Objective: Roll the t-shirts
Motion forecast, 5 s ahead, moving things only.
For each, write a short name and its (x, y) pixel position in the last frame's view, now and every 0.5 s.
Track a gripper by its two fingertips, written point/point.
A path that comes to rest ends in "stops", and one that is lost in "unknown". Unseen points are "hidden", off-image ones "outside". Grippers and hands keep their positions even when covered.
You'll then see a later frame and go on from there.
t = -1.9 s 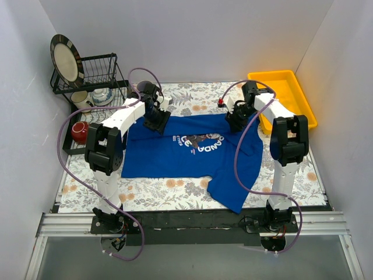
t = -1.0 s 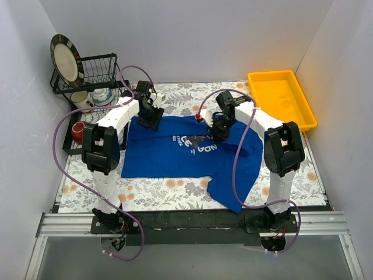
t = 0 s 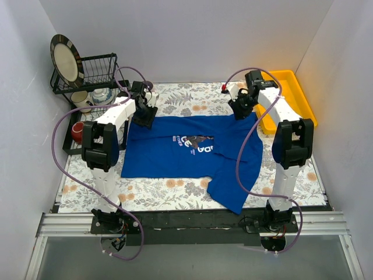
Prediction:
robot's left gripper: (144, 127)/(151, 129) (140, 132)/(142, 133) (136, 138)/(140, 139) (136, 135)/(140, 136) (134, 138)/(139, 140) (132, 141)/(138, 143) (134, 125)/(140, 127) (134, 129)/(138, 131) (134, 121)/(140, 124) (153, 115)/(162, 118) (147, 132)/(156, 136)
robot's right gripper: (235, 119)/(237, 117) (247, 122)/(247, 121) (250, 121)/(250, 121) (241, 116)/(241, 116) (234, 116)/(234, 115) (235, 113)/(236, 113) (238, 109)/(239, 108) (249, 115)/(249, 114) (246, 113)/(247, 112) (237, 142)/(238, 132) (238, 193)/(233, 186)

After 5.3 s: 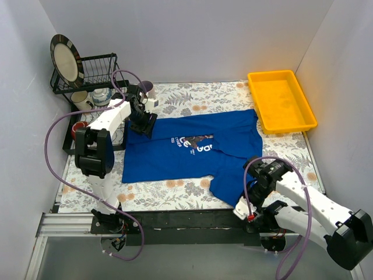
robot's left gripper: (142, 135)/(151, 138) (136, 135)/(145, 137) (134, 135)/(143, 137) (133, 135)/(142, 137) (133, 134)/(142, 136) (134, 135)/(143, 136) (136, 137)/(145, 139) (136, 138)/(145, 139) (136, 143)/(145, 144) stops
robot's right gripper: (245, 210)/(238, 205) (248, 214)/(241, 210) (244, 214)/(239, 210) (243, 213)/(239, 210) (241, 211)/(239, 209) (239, 206)/(239, 206) (241, 199)/(237, 191) (246, 209)/(239, 201) (243, 209)/(237, 201) (243, 209)/(238, 204) (240, 203)/(240, 203)

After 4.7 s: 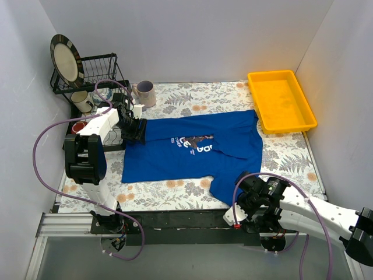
blue t-shirt: (198, 152) (198, 152) (197, 151) (196, 150) (196, 150) (196, 150) (196, 150) (196, 147) (197, 141) (197, 137) (197, 136)
robot's left gripper: (136, 143)/(145, 144) (132, 142)/(141, 145) (113, 165)/(123, 167) (118, 177)/(127, 177) (119, 179)/(127, 180) (120, 180)/(127, 180) (124, 183)/(126, 184) (127, 167)/(128, 167) (129, 154)/(130, 154) (129, 142)/(130, 142) (128, 142)/(129, 142)
robot's right gripper: (241, 209)/(239, 206) (238, 198)/(238, 198) (237, 182)/(237, 182) (235, 178)/(235, 178) (236, 179)/(236, 179) (237, 179)/(237, 179) (238, 179)/(238, 179) (251, 165)/(251, 165) (258, 138)/(258, 138) (259, 116)/(259, 116) (253, 113)/(253, 113)

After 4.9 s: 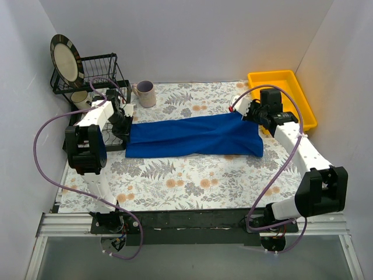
robot's left gripper: (128, 142)/(129, 142) (127, 148)/(128, 149) (126, 143)/(127, 143) (126, 140)/(134, 141) (135, 150)/(141, 151) (135, 149)/(141, 151) (133, 150)/(141, 153) (133, 152)/(140, 156) (135, 156)/(136, 158) (129, 176)/(130, 177) (123, 181)/(124, 182)
robot's right gripper: (254, 112)/(254, 112) (249, 109)/(249, 109) (247, 107)/(247, 107) (246, 106)/(249, 100) (250, 131)/(254, 123) (256, 147)/(259, 140) (258, 151)/(262, 143) (258, 157)/(263, 148) (258, 157)/(263, 148) (261, 154)/(266, 147) (252, 153)/(257, 147)

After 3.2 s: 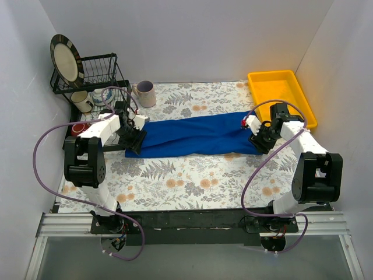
blue t-shirt: (197, 136) (196, 137) (196, 138) (195, 139) (194, 140) (193, 141) (193, 142) (192, 144) (191, 145) stops
robot's left gripper: (132, 150)/(140, 154) (134, 154)/(139, 158) (135, 159)/(136, 160) (126, 181)/(127, 182) (122, 180)/(123, 182) (121, 179)/(122, 181) (117, 177)/(119, 179) (116, 177)/(117, 179) (124, 136)/(130, 143) (185, 117)/(191, 119) (204, 130)/(209, 132)
robot's right gripper: (258, 152)/(262, 144) (258, 157)/(263, 148) (259, 156)/(264, 148) (258, 154)/(263, 147) (251, 153)/(256, 147) (249, 153)/(252, 150) (248, 155)/(248, 155) (251, 161)/(251, 161) (256, 151)/(261, 145) (250, 125)/(259, 116) (244, 126)/(254, 119)

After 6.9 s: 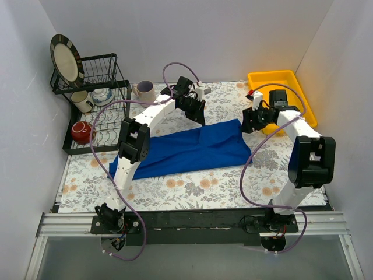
robot's left gripper: (204, 124)/(205, 125) (202, 131)/(202, 131) stops
robot's right gripper: (240, 130)/(249, 126) (227, 127)/(234, 122) (225, 129)/(232, 125) (225, 129)/(228, 127) (226, 129)/(229, 126) (228, 128)/(230, 126) (230, 127)/(231, 126) (228, 127)/(230, 126) (228, 128)/(229, 127) (228, 127)/(228, 127) (226, 118)/(226, 118)

